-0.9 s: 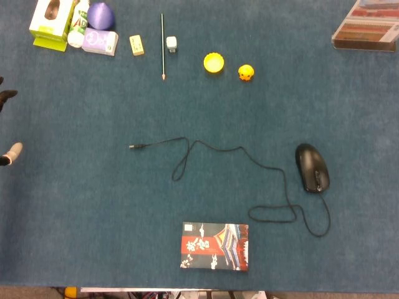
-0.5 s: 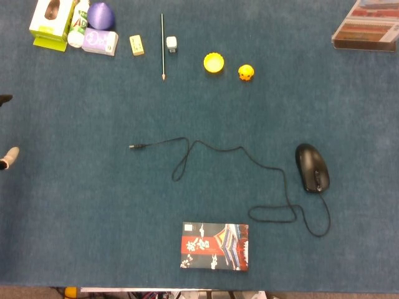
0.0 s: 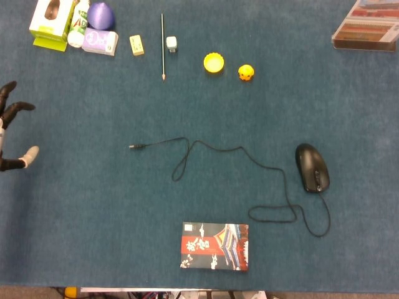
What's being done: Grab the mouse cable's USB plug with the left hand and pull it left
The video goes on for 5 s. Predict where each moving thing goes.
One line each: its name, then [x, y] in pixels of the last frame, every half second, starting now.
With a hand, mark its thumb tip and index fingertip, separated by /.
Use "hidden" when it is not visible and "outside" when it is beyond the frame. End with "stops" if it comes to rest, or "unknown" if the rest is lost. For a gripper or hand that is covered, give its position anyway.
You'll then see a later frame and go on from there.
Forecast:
five-fingered robot hand: [37, 148]/[34, 108] [64, 154]/[65, 123] [97, 154]/[100, 125] [112, 154]/[115, 129] [121, 153]/[124, 131] [130, 150]/[131, 132] [132, 148]/[133, 131] [136, 151]/[136, 134] [137, 153]/[137, 137] [138, 153]/[138, 140] [138, 152]/[137, 142]

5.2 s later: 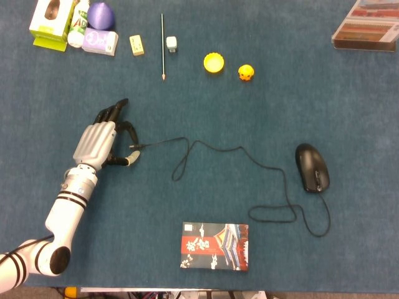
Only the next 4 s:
black USB plug of mouse cable: [137, 146] [137, 146] [137, 144] [139, 137] [137, 125] [116, 127] [101, 147] [100, 171] [94, 176]
five-fingered robot hand: [138, 152]/[137, 143] [138, 150]/[137, 143] [137, 147]/[136, 143] [138, 140]/[137, 136] [135, 128]/[134, 123] [115, 130]/[112, 125] [100, 151]/[97, 145] [98, 175]/[96, 169] [93, 180]/[90, 174]

